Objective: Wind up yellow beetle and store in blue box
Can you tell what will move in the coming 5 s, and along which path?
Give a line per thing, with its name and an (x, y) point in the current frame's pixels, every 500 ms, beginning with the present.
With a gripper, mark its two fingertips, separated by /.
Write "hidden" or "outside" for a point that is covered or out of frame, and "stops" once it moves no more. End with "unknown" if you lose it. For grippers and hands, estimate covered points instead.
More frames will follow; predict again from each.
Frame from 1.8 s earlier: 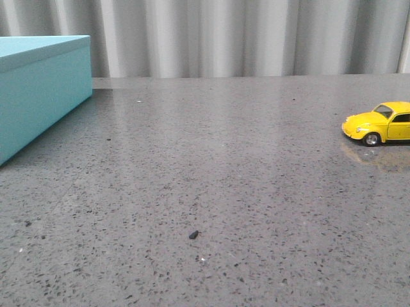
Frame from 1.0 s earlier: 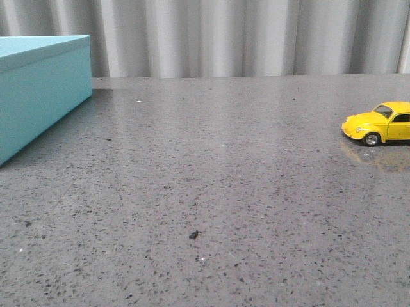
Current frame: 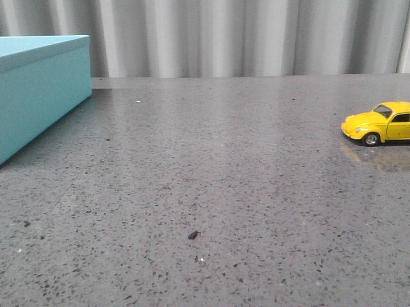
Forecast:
yellow toy beetle car: (389, 124) (389, 124) (389, 124) (389, 124) (389, 124) (389, 124) (389, 124) (388, 124) (390, 124) (380, 124) (367, 123)
robot's right gripper: outside outside outside outside outside outside (393, 68)/(393, 68) (372, 99)/(372, 99) (371, 104)/(371, 104) (399, 108)/(399, 108) outside

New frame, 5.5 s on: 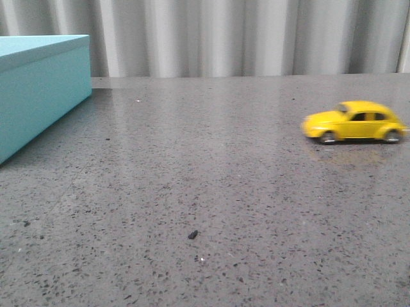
yellow toy beetle car: (354, 123) (205, 126) (85, 129) stops
robot's left gripper: outside outside outside outside outside outside (62, 25)/(70, 38) (86, 55)/(85, 75) (96, 86)/(92, 105) (101, 111)/(95, 131) (103, 123)/(98, 143)

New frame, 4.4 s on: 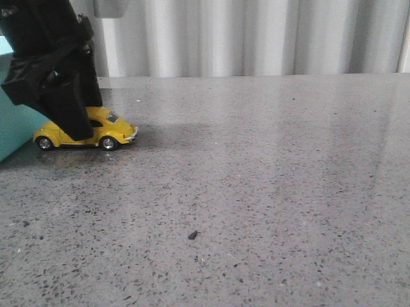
yellow toy beetle car: (85, 129) (86, 129) (87, 129) (98, 60) hidden hidden hidden hidden hidden hidden hidden
robot's left gripper: (100, 107)/(95, 127) (103, 123)/(98, 143) (103, 123)/(99, 138) (114, 58)/(111, 69) outside outside outside/(0, 90) outside/(11, 105) outside/(16, 105) outside/(1, 55) outside

